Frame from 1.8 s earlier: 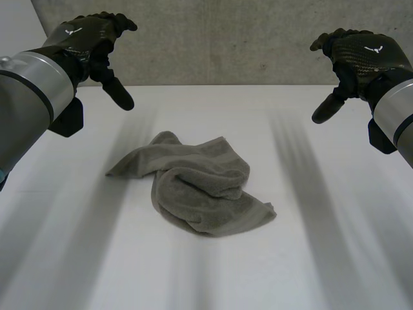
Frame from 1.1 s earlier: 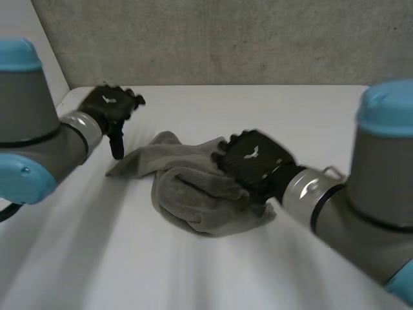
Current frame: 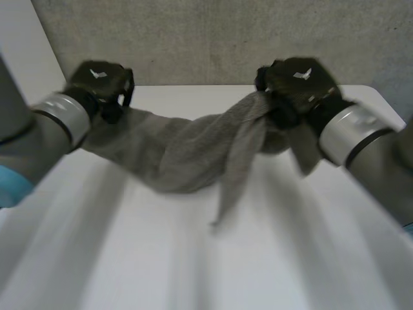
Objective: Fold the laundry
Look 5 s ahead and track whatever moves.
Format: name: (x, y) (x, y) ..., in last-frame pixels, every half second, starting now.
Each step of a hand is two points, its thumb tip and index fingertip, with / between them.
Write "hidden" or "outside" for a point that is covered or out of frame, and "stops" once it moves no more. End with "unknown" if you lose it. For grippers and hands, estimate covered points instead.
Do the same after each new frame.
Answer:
gray towel: (201, 149) (216, 201) (216, 203) (216, 204) (215, 201) (213, 194) (215, 185) (216, 177) (206, 162) (212, 168) (217, 175)
left robot hand: (114, 119)/(126, 108) (115, 151)/(123, 142) (116, 158)/(124, 117) (112, 192)/(131, 133) (110, 237)/(146, 182) (116, 221)/(147, 175) (109, 178)/(129, 149) (103, 136)/(112, 124) (107, 170)/(116, 159) (108, 187)/(118, 175) (107, 185)/(118, 172)
right robot hand: (274, 118)/(261, 92) (303, 134)/(285, 120) (311, 146)/(292, 110) (308, 189)/(283, 141) (298, 223)/(273, 185) (300, 183)/(288, 162) (301, 163)/(290, 147) (303, 142)/(291, 132) (290, 172)/(275, 155) (299, 194)/(274, 157) (303, 233)/(278, 180)

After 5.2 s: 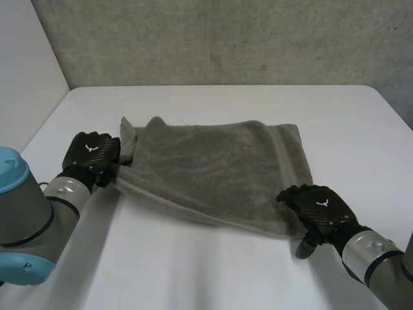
gray towel: (217, 175) (216, 170) (216, 164) (213, 170) (213, 174) (213, 174) (213, 174) (212, 175) (211, 180) (216, 186) (216, 181)
left robot hand: (106, 182)/(117, 169) (104, 179)/(115, 163) (102, 177)/(112, 157) (100, 200)/(116, 153) (89, 222)/(110, 185) (92, 231)/(117, 196) (95, 223)/(116, 196) (92, 211)/(109, 194) (75, 207)/(91, 189) (66, 212)/(83, 192) (91, 190)/(102, 162)
right robot hand: (300, 255)/(278, 199) (313, 233)/(296, 192) (325, 212)/(315, 185) (336, 200)/(326, 180) (349, 197)/(340, 178) (351, 199)/(341, 180) (350, 201)/(340, 181) (350, 201)/(339, 182) (358, 202)/(340, 181) (377, 202)/(345, 176) (349, 179)/(323, 148)

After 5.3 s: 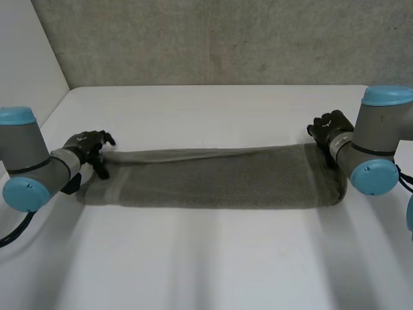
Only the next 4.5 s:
gray towel: (216, 178) (216, 176) (216, 176) (220, 176) (226, 176) (226, 176) (226, 176) (233, 176) (251, 177) (232, 178)
left robot hand: (105, 177)/(114, 144) (92, 156)/(99, 103) (96, 170)/(103, 113) (99, 179)/(105, 120) stops
right robot hand: (332, 165)/(310, 131) (349, 110)/(334, 59) (339, 169)/(328, 129) (352, 197)/(344, 173) (380, 188)/(372, 167) (367, 196)/(358, 162) (353, 200)/(344, 176) (368, 186)/(361, 171) (375, 143)/(365, 128) (242, 171)/(229, 157)

